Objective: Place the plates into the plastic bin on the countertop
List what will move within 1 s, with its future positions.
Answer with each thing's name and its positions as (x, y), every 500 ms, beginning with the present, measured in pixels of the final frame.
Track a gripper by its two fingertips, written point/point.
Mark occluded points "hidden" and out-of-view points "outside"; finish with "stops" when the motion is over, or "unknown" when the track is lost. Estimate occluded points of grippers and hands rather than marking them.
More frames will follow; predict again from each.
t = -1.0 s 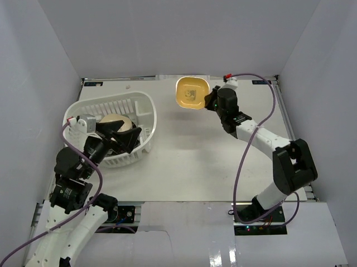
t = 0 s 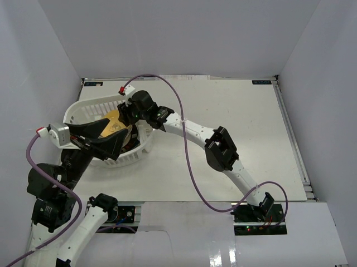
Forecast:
robot's left gripper: (109, 118)/(126, 127) (108, 115)/(126, 123) (134, 133)/(148, 142)
robot's right gripper: (119, 119)/(125, 114) (129, 118)/(141, 106) (201, 144)/(216, 135)

